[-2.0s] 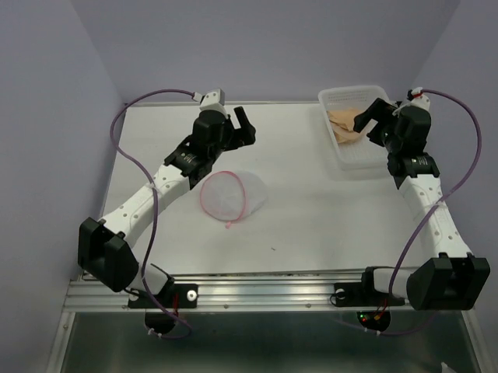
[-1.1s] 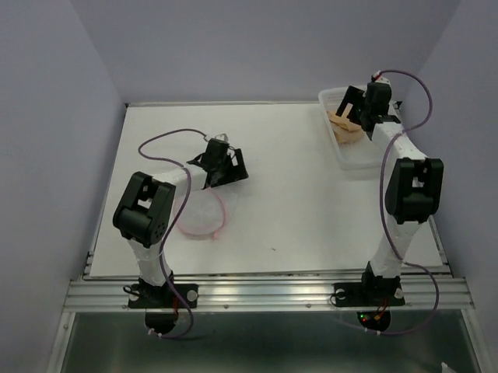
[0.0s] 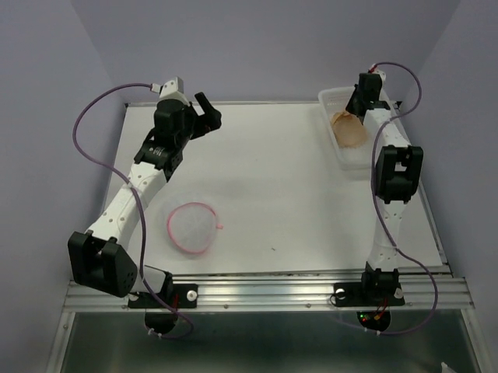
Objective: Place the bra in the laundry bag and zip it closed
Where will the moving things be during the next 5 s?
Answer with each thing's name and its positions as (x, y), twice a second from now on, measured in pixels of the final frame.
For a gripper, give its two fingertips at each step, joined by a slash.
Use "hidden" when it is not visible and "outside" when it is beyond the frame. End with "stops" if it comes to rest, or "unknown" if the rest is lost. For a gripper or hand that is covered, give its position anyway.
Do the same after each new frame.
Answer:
beige bra: (349, 129) (289, 99) (251, 180) (251, 180) (251, 180) (254, 179) (261, 178) (274, 177) (270, 177) stops
robot's left gripper: (196, 122)/(220, 114) (193, 140)/(216, 132) (176, 154)/(198, 139) (191, 166)/(213, 153) (213, 179)/(233, 170) (226, 186)/(243, 179) (245, 182)/(250, 180) (264, 186)/(269, 183) (240, 183)/(261, 175) (165, 211)/(187, 194) (170, 222)/(192, 207)
robot's right gripper: (355, 107)/(355, 107) (289, 85)/(290, 85) (250, 183)/(266, 164) (263, 150)/(286, 143) (262, 171)/(283, 168) (264, 172)/(284, 170) (267, 177)/(288, 172) (273, 173)/(295, 166) (269, 176)/(290, 167) (262, 180)/(281, 169) (261, 184)/(279, 172)

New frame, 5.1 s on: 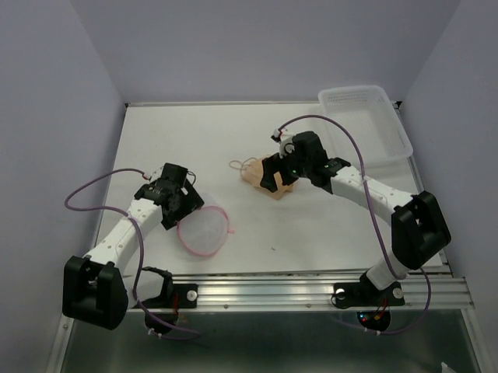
pink-rimmed mesh laundry bag: (202, 227) (214, 223) (225, 220) (227, 218) (230, 214) (234, 205) (242, 206) (255, 207) stops
robot's left gripper: (177, 222)/(199, 207) (205, 198)/(225, 185) (195, 183)/(216, 170) (192, 196)/(212, 181) (194, 195)/(214, 181) (210, 190)/(226, 179) (227, 188)/(236, 183) (245, 212)/(255, 209) (255, 218)/(269, 218) (214, 208)/(235, 202) (233, 212)/(250, 211)
robot's right gripper: (260, 185)/(278, 173) (252, 194)/(268, 180) (236, 207)/(251, 190) (236, 200)/(241, 194) (240, 198)/(240, 197) (247, 177)/(247, 177) (252, 174)/(252, 174) (254, 165)/(254, 165) (255, 166)/(255, 166) stops

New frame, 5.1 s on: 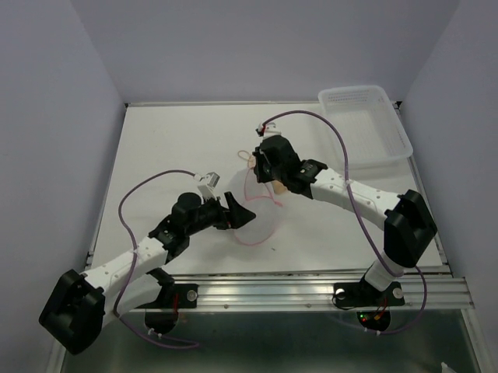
pink-rimmed mesh laundry bag: (254, 207) (260, 206) (268, 208) (266, 206) (262, 206) (259, 210) (248, 210) (243, 211) (240, 210) stops
robot's left gripper: (239, 213)/(254, 214) (284, 214)/(300, 223) (257, 205)/(280, 208) (229, 227)/(251, 219) (225, 217)/(238, 207) (238, 206)/(238, 206) (224, 179)/(224, 179) (227, 191)/(227, 191) stops
robot's right gripper: (257, 168)/(257, 168) (260, 167)/(260, 167) (264, 167)/(264, 167) (262, 161)/(262, 161) (262, 168)/(262, 168) (265, 171)/(265, 171) (262, 186)/(264, 185) (258, 184)/(276, 179) (296, 153)/(315, 161) (291, 170)/(309, 179) (280, 166)/(295, 175)

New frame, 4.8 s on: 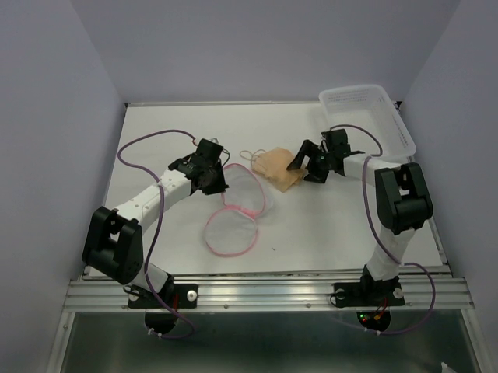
beige bra: (278, 170) (275, 167) (278, 161) (280, 149) (266, 169) (259, 186) (252, 183) (252, 191) (245, 188) (240, 185) (234, 182)
robot's left gripper: (224, 190)/(224, 190) (225, 191)/(225, 191) (225, 193)/(225, 193) (226, 194)/(226, 194) (230, 193)/(230, 193) (231, 194)/(231, 194) (233, 191)/(233, 191) (234, 187)/(234, 187) (236, 189)/(236, 189) (233, 194)/(233, 194) (223, 196)/(223, 196)
robot's right gripper: (287, 168)/(303, 179) (283, 169)/(291, 174) (287, 169)/(288, 169) (293, 151)/(294, 151) (278, 169)/(279, 169) (271, 188)/(272, 187) (264, 182)/(265, 181) (257, 193)/(258, 192) (237, 182)/(238, 182) (236, 188)/(242, 186) (233, 180)/(254, 171)

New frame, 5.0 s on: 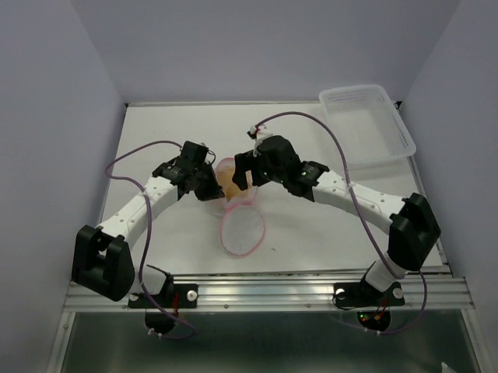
beige bra: (233, 182) (233, 182) (239, 176) (246, 164) (245, 170) (242, 177) (240, 180) (241, 179) (245, 173) (249, 166) (246, 166)
pink-rimmed mesh laundry bag: (237, 206) (237, 206) (240, 194) (248, 182) (245, 187) (240, 198) (238, 204) (239, 202) (243, 194) (247, 182) (245, 175)
robot's left gripper: (223, 195)/(223, 195) (224, 195)/(224, 195) (225, 192)/(225, 192) (232, 169)/(232, 169) (230, 184)/(231, 184) (213, 191)/(236, 181) (199, 234)/(221, 224) (216, 248)/(224, 245) (224, 235)/(224, 235) (240, 216)/(240, 216) (236, 201)/(236, 201)
robot's right gripper: (234, 178)/(255, 169) (255, 182)/(269, 178) (261, 178)/(261, 178) (264, 150)/(264, 150) (269, 173)/(273, 172) (262, 183)/(286, 173) (260, 185)/(284, 174) (261, 184)/(285, 173) (264, 185)/(288, 174) (266, 194)/(285, 174) (252, 223)/(256, 194)

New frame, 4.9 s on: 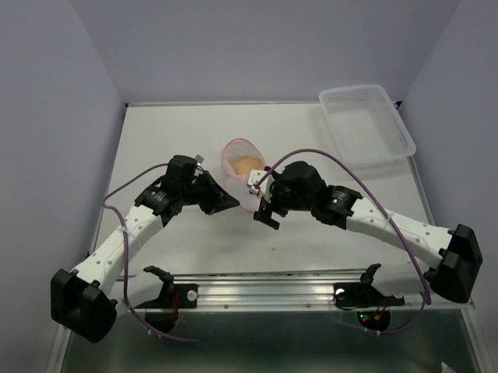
beige bra: (247, 166) (246, 167) (245, 161) (235, 156) (226, 155) (226, 165) (228, 168) (230, 167) stops
pink-rimmed mesh laundry bag: (245, 176) (244, 173) (241, 162) (233, 156) (226, 157) (223, 163) (225, 163) (227, 162) (228, 162) (226, 179) (223, 188)
robot's left gripper: (238, 202)/(238, 202) (234, 198)/(234, 198) (225, 195)/(237, 176) (197, 179)/(213, 161) (182, 191)/(198, 174) (175, 189)/(191, 173) (169, 190)/(186, 174) (170, 191)/(186, 174) (174, 190)/(190, 174) (179, 176)/(194, 161) (178, 169)/(193, 153)
robot's right gripper: (254, 217)/(261, 188) (246, 221)/(249, 199) (242, 189)/(242, 189) (237, 176)/(237, 175) (226, 182)/(226, 181) (213, 176)/(213, 176) (223, 161)/(225, 161) (230, 151)/(233, 151) (235, 140)/(248, 136) (243, 140)/(261, 130) (254, 239)/(263, 215)

